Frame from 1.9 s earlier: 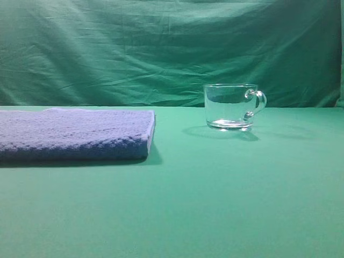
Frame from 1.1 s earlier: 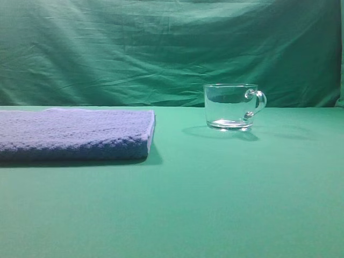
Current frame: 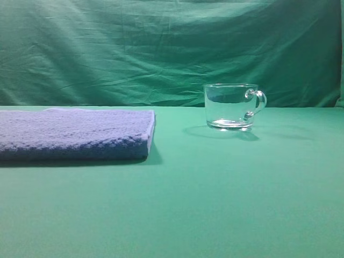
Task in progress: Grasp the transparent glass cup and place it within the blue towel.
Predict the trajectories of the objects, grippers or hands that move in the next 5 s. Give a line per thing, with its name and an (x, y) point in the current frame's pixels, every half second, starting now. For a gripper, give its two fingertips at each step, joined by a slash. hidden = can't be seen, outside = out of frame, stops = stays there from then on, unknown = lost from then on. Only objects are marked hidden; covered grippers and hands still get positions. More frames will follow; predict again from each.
transparent glass cup: (234, 106) (234, 106) (234, 106) (234, 106) (234, 106) (232, 106) (230, 106) (227, 106) (191, 68) (112, 36) (45, 51)
black robot gripper: outside outside outside outside (278, 44)/(290, 46) (269, 62)/(281, 63) (257, 86)/(269, 86) (246, 110)/(256, 109) (208, 73)/(219, 72) (130, 42)/(142, 42) (64, 57)/(82, 56)

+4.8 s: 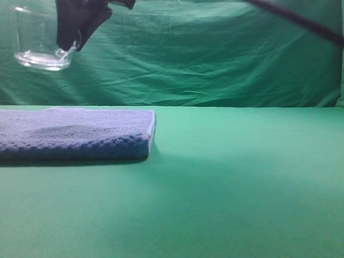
transparent glass cup: (46, 40) (43, 68) (40, 96) (39, 103) stops
black robot gripper: (65, 50)/(78, 51) (61, 67)/(87, 63) (58, 85)/(96, 76) outside outside outside outside outside outside outside outside

